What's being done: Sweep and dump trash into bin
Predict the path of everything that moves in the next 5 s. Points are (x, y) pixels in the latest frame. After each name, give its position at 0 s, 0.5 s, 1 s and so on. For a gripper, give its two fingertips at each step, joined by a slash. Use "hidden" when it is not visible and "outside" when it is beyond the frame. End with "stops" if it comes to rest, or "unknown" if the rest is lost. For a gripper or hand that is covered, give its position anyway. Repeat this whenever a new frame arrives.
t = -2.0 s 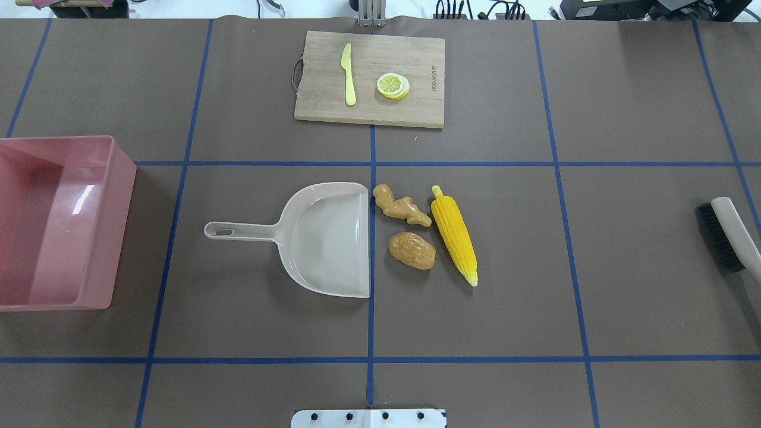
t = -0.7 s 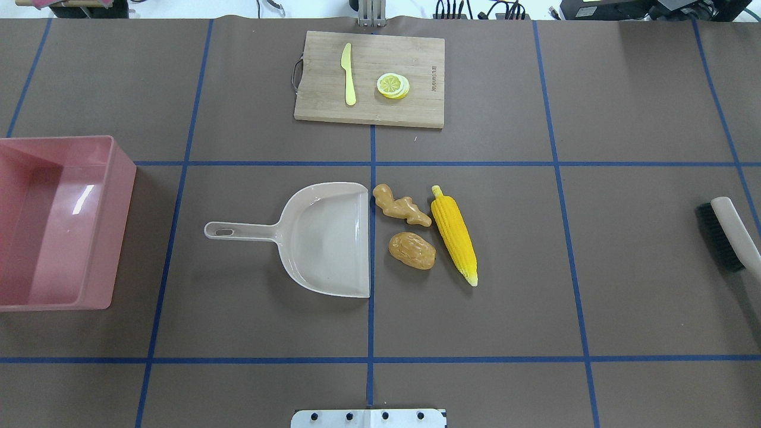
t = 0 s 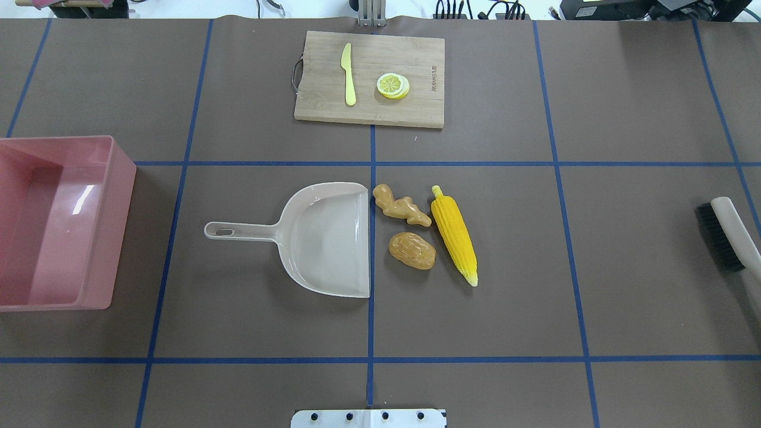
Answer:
white brush with black bristles: (735, 244) (735, 244) (735, 244) (735, 244) (735, 244) (735, 244) (735, 244) (737, 243) (745, 242) (737, 236) (721, 222)
robot's left gripper: outside outside outside outside outside (38, 108)/(63, 144) (143, 141)/(161, 181) (197, 176)/(209, 224) (220, 203)/(222, 253) (232, 213)/(231, 260) (236, 209)/(236, 254)
robot's right gripper: outside outside outside outside outside outside outside (760, 304)/outside outside (757, 300)/outside (745, 286)/(756, 285)

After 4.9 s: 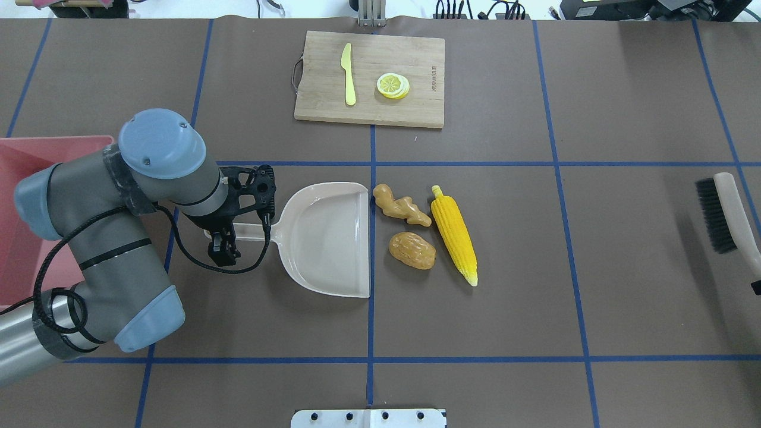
white dustpan: (312, 238) (312, 238) (311, 235) (308, 227) (306, 218) (303, 218) (312, 221) (323, 219) stops
white brush with black bristles: (731, 225) (680, 213) (629, 208) (578, 214) (526, 221) (522, 221) (523, 215) (508, 233) (490, 249) (479, 251) (468, 248)
yellow corn cob: (454, 235) (454, 235) (454, 235) (454, 235) (454, 235) (454, 235) (454, 235) (454, 235) (452, 235) (446, 235) (435, 234)
robot's left gripper: (235, 211)/(235, 256) (236, 203)/(237, 247) (238, 206)/(239, 246) (240, 220)/(240, 233) (235, 220)/(235, 222) (232, 220)/(232, 222) (240, 217)/(240, 219) (253, 214)/(252, 215) stops
robot's right gripper: (749, 289)/(760, 288) (706, 266)/(716, 266) (625, 258)/(635, 259) (542, 269)/(553, 269) (530, 274)/(541, 274) (529, 273)/(539, 273) (522, 266)/(531, 268) (508, 286)/(517, 288) (491, 301)/(501, 303) (478, 302)/(488, 304) (465, 298)/(475, 300)

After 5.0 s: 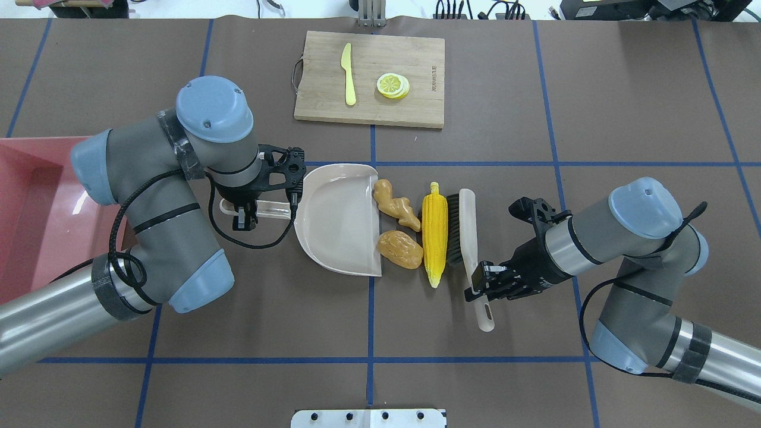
white brush with black bristles: (467, 247) (449, 245) (429, 243) (417, 242) (405, 242) (393, 241) (385, 239) (380, 237) stops
yellow corn cob: (434, 234) (417, 233) (401, 230) (389, 227) (378, 224) (367, 222) (360, 221) (354, 221) stops
brown potato: (401, 248) (392, 257) (375, 254) (363, 251) (352, 247) (341, 244) (334, 241) (328, 239) stops
tan ginger root: (396, 206) (389, 207) (376, 205) (365, 203) (353, 200) (342, 198) (334, 197) (330, 197) stops
robot's right gripper: (463, 298)/(474, 300) (443, 296)/(454, 299) (422, 293)/(433, 295) (407, 293)/(418, 295) (391, 294)/(403, 296) (379, 291)/(391, 293) (371, 289)/(383, 291) stops

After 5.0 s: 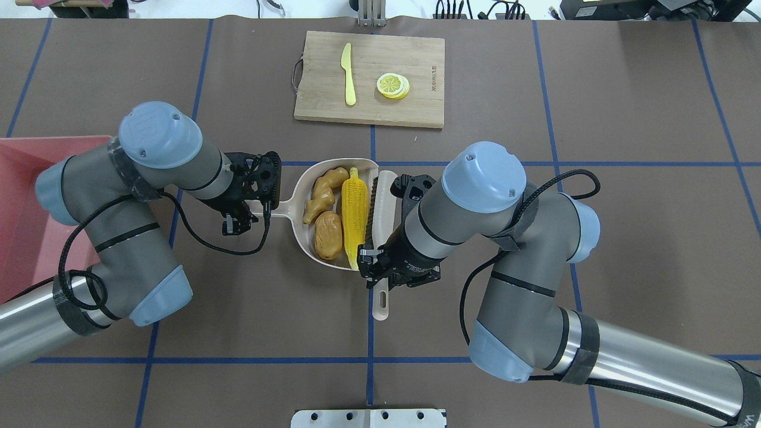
white dustpan: (322, 213) (327, 207) (336, 194) (288, 170) (228, 143) (168, 130) (107, 142) (50, 158) (21, 194) (11, 225) (8, 248)
white brush with black bristles: (383, 233) (395, 228) (429, 200) (492, 183) (562, 169) (623, 163) (669, 171) (710, 182) (726, 195) stops
yellow corn cob: (354, 218) (361, 211) (369, 197) (324, 169) (266, 139) (205, 124) (139, 134) (73, 149) (23, 187) (7, 224) (4, 247)
brown potato: (329, 234) (336, 231) (345, 219) (301, 195) (244, 169) (184, 157) (119, 169) (54, 188) (14, 214) hidden hidden
tan ginger root: (325, 194) (328, 190) (334, 177) (286, 154) (226, 130) (163, 119) (96, 131) (33, 150) (2, 176) hidden hidden
robot's left gripper: (255, 212)/(255, 214) (262, 212)/(262, 213) (270, 205)/(270, 207) (240, 178)/(240, 179) (170, 156)/(170, 158) (73, 159)/(74, 161) (1, 177)/(2, 178) outside outside outside outside
robot's right gripper: (367, 286)/(381, 289) (382, 282)/(396, 283) (419, 257)/(434, 258) (471, 223)/(486, 225) (556, 218)/(570, 219) (640, 224)/(654, 224) (700, 237)/(713, 236) (731, 245)/(743, 244) (752, 255)/outside (752, 249)/outside (750, 248)/outside

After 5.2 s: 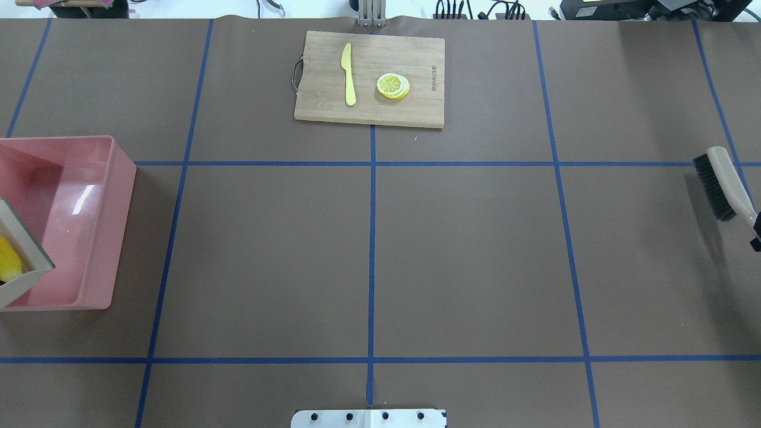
white dustpan: (7, 256) (9, 274) (10, 286) (8, 291) (7, 293) (6, 294) (6, 295) (6, 262) (6, 197) (33, 129) (115, 124)
white brush with black bristles: (730, 196) (721, 193) (718, 193) (718, 193) (716, 195) (713, 197) stops
yellow corn cob: (2, 256) (6, 270) (37, 246) (61, 238) (56, 255) (48, 266) (40, 277) stops
brown potato: hidden hidden (2, 286) (17, 258) (41, 236) (64, 224) (87, 213) stops
tan ginger root: hidden hidden hidden hidden (35, 252) (50, 248) (65, 244) stops
robot's right gripper: (748, 248)/outside (736, 243)/(749, 243) (732, 242)/(745, 241) (731, 243)/(743, 242) (728, 244)/(741, 243) (721, 244)/(743, 242) (713, 241)/(756, 238) (724, 215)/outside outside outside outside

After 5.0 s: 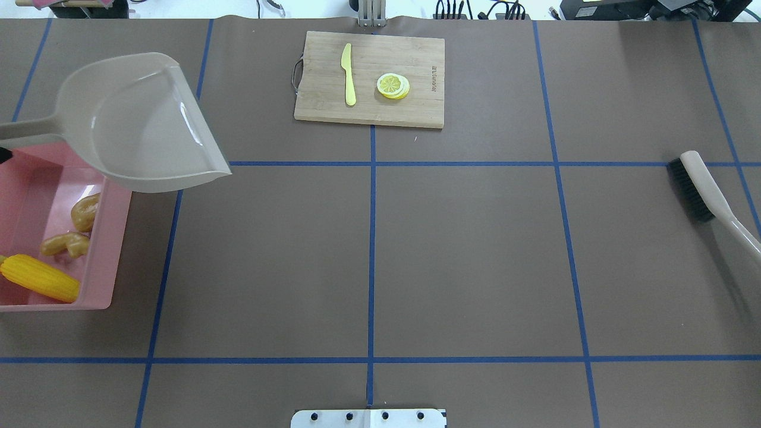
white dustpan: (121, 124) (211, 163) (265, 213) (295, 261) (293, 273) (293, 278) stops
robot's left gripper: outside/(0, 149) (115, 166)/(115, 168) (188, 214)/(188, 215) (218, 253)/(218, 254) (221, 260)/(221, 262) (223, 268)/(223, 269) (221, 263)/(216, 284) (190, 243)/(180, 294) (96, 155)/(113, 201) outside/(7, 163) outside

